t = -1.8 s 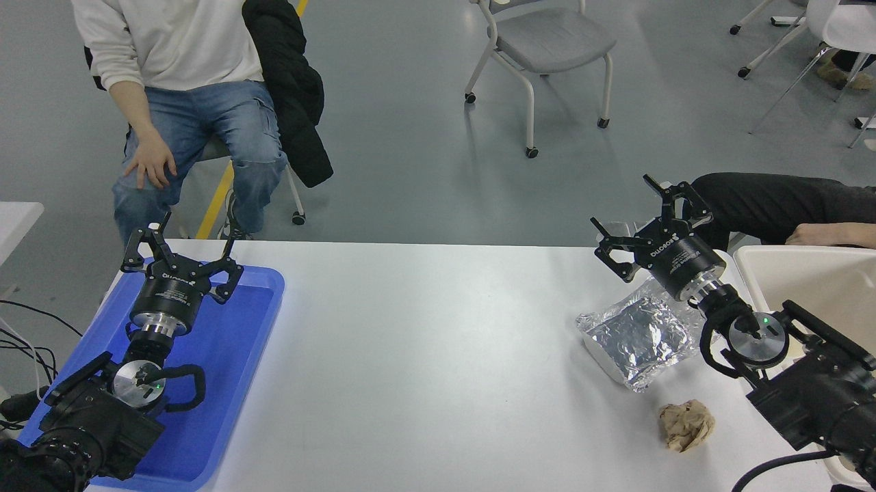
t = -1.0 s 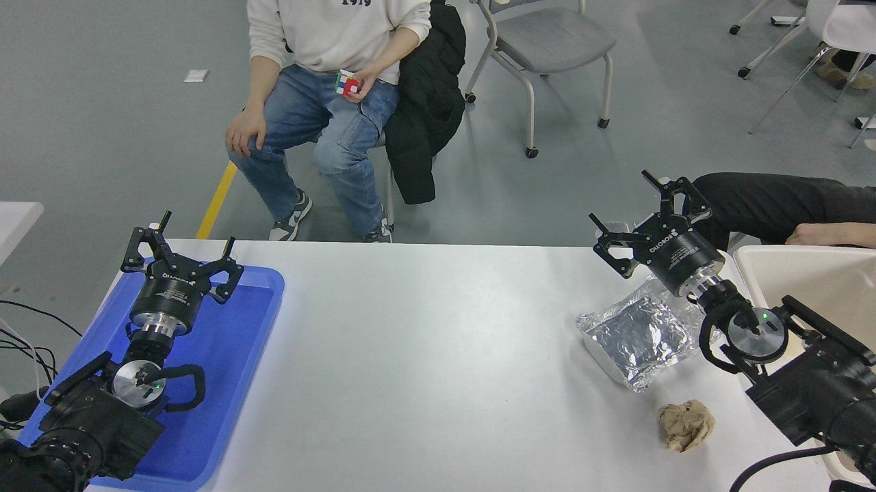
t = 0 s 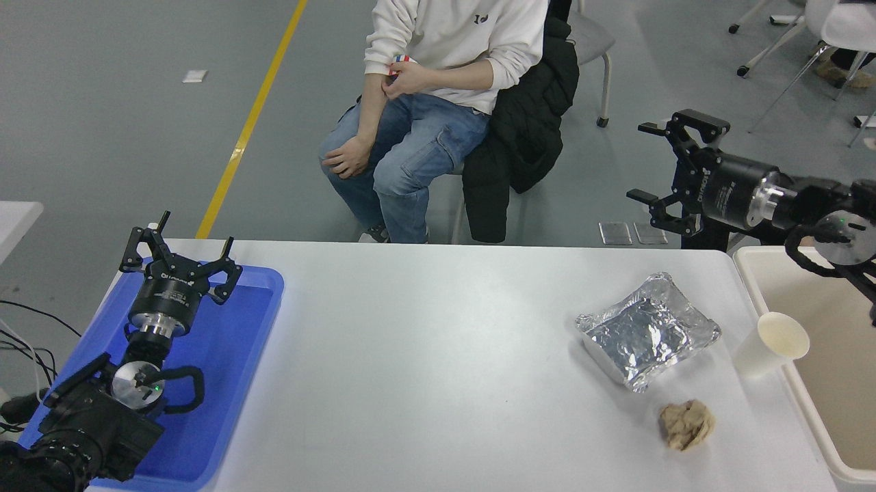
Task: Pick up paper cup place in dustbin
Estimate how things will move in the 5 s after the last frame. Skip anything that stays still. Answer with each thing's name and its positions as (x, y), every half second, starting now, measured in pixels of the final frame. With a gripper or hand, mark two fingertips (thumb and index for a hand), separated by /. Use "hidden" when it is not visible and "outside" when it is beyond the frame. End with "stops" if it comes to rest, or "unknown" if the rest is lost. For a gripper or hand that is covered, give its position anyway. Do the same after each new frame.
Rubik's cube: (401, 66) (444, 74) (459, 89) (476, 103) (509, 115) (553, 120) (581, 108) (586, 93) (582, 81) stops
grey chair with black jacket: (486, 123) (517, 126) (529, 126) (537, 126) (533, 125) (517, 120) (499, 116) stops
left hand of person in white: (361, 168)/(341, 178) (392, 174)/(371, 182) (402, 174)/(379, 183) (416, 185)/(395, 194) (452, 212)/(436, 221) (520, 224)/(510, 233) (572, 216)/(564, 225) (578, 211)/(572, 221) stops
right hand of person in white: (390, 67)/(383, 86) (436, 75)/(424, 91) (451, 91)/(437, 105) (471, 107)/(455, 117) (508, 121)/(491, 130) (556, 126)/(541, 141) (586, 113)/(576, 137) (591, 96)/(583, 121) (587, 84)/(577, 104) stops
robot's right gripper: (638, 132)/(626, 192) (637, 167)/(675, 207) (648, 245)/(711, 245) (672, 306)/(743, 301) (698, 323)/(777, 325) (716, 333)/(796, 334) (718, 362)/(789, 362) (729, 357)/(794, 351) (788, 320)/(856, 306) (797, 312)/(866, 300) (787, 325)/(853, 316)

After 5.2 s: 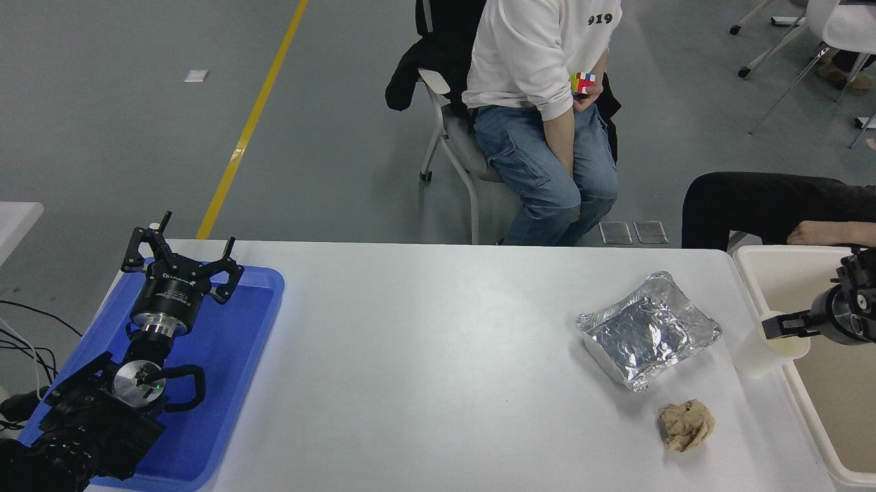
white paper cup: (771, 344) (771, 344) (774, 336) (815, 283) (863, 217) hidden hidden hidden (839, 360) (813, 387) hidden
Rubik's cube: (583, 85) (579, 90) (573, 102) (571, 101) hidden hidden (568, 101) hidden hidden hidden hidden
robot's right gripper: (785, 330)/(842, 324) (790, 337)/(808, 336) (797, 331)/(797, 331) (848, 271)/(848, 271) outside outside outside outside outside (833, 345)/outside (767, 272)/(825, 294)

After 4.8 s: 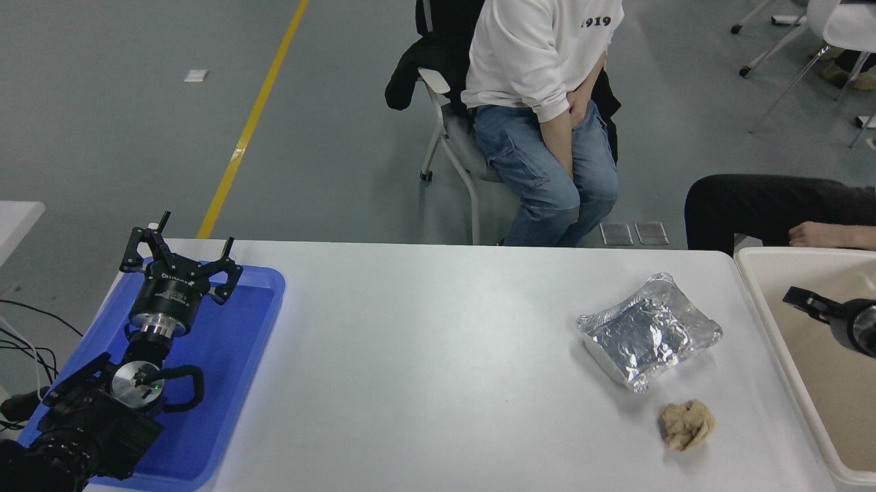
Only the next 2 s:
robot's right gripper: (800, 301)/(858, 330) (719, 262)/(779, 268) (654, 275)/(716, 274) (610, 271)/(678, 262) (641, 292)/(719, 284)

